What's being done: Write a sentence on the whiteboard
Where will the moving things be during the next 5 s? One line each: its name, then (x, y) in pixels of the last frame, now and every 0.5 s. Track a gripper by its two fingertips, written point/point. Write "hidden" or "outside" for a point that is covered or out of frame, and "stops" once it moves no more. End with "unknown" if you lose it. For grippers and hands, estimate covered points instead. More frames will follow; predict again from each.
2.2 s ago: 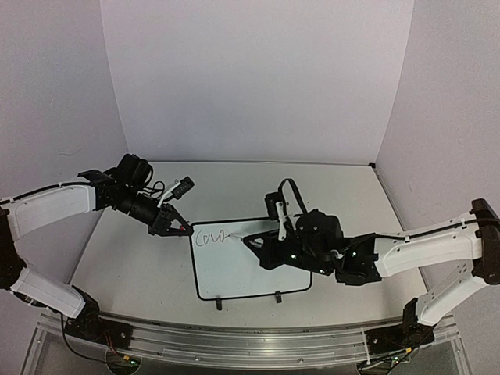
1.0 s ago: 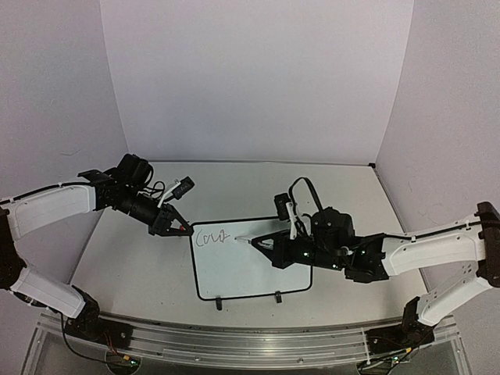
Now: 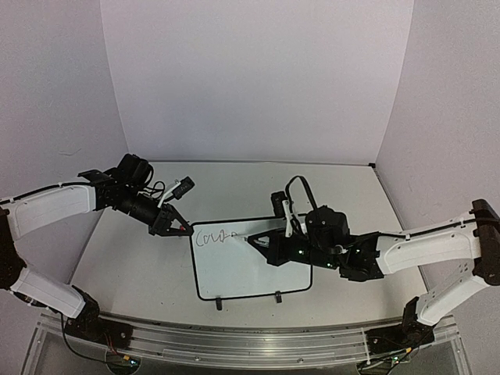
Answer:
white marker pen: (251, 240) (254, 239) (257, 238) (259, 242) (263, 239) (264, 238) (262, 238) (260, 240) (264, 238) (265, 240) (260, 252)
right gripper: (248, 237)/(248, 241) (251, 236)/(251, 240) (253, 235)/(253, 239) (255, 239)/(255, 242) (260, 235)/(260, 240) (261, 235)/(261, 239) (258, 235)/(258, 239) (256, 236)/(256, 240) (260, 235)/(260, 239) (262, 236)/(262, 240) (256, 248)/(256, 252)

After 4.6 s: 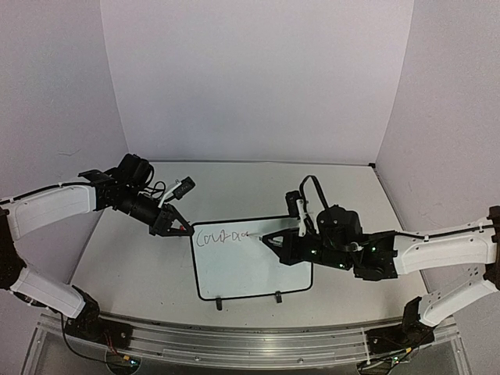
white marker pen: (266, 240) (259, 253) (260, 246) (271, 243) (274, 242) (274, 239) (271, 240) (271, 245) (275, 247) (280, 248) (291, 243)
right gripper: (262, 237)/(262, 241) (256, 250)/(256, 254) (256, 242)/(256, 246) (268, 240)/(268, 244) (271, 239)/(271, 243) (271, 236)/(271, 240) (268, 237)/(268, 240) (267, 242)/(267, 246) (272, 244)/(272, 248) (276, 245)/(276, 249) (287, 240)/(287, 244)

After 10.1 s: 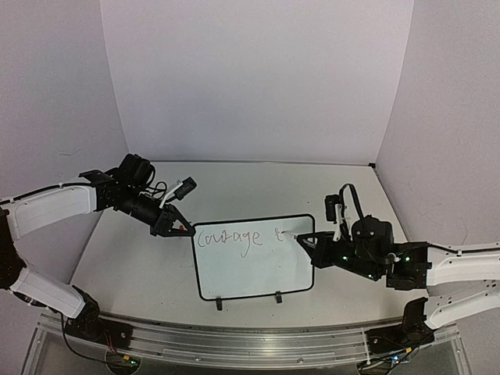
white marker pen: (300, 238) (300, 242) (303, 244) (303, 242) (298, 242) (263, 256) (231, 265) (224, 270) (225, 275) (226, 281) (226, 281)
right gripper: (297, 235)/(297, 239) (297, 239)/(297, 243) (300, 241)/(300, 244) (300, 239)/(300, 243) (295, 239)/(295, 243) (259, 253)/(259, 258) (227, 262)/(227, 266) (221, 267)/(221, 271) (221, 273)/(221, 277) (222, 278)/(222, 282) (222, 278)/(222, 282)

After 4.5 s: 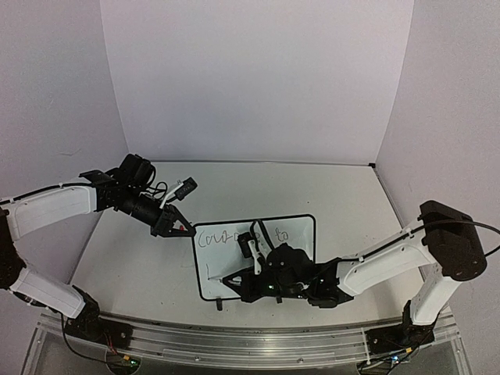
white marker pen: (226, 281) (226, 281) (226, 281) (227, 281) (234, 280) (236, 278) (237, 277) (236, 275) (236, 276) (240, 279) (248, 274)
right gripper: (222, 278)/(222, 282) (222, 278)/(222, 282) (222, 279)/(222, 283) (223, 279)/(223, 283) (230, 277)/(230, 281) (233, 275)/(233, 279) (233, 273)/(233, 278) (233, 272)/(233, 276) (233, 273)/(233, 277) (236, 276)/(236, 280) (244, 271)/(244, 275)

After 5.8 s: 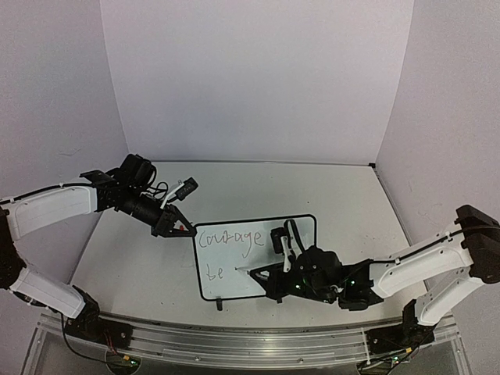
white marker pen: (252, 273) (257, 273) (258, 273) (250, 281) (252, 276) (260, 272) (262, 273) (261, 277) (264, 275) (265, 271) (266, 269)
right gripper: (249, 270)/(249, 274) (254, 270)/(254, 274) (255, 270)/(255, 274) (247, 278)/(247, 282) (249, 273)/(249, 277) (257, 268)/(257, 272) (259, 270)/(259, 274) (258, 274)/(258, 278) (260, 271)/(260, 275) (262, 268)/(262, 272) (263, 266)/(263, 270)

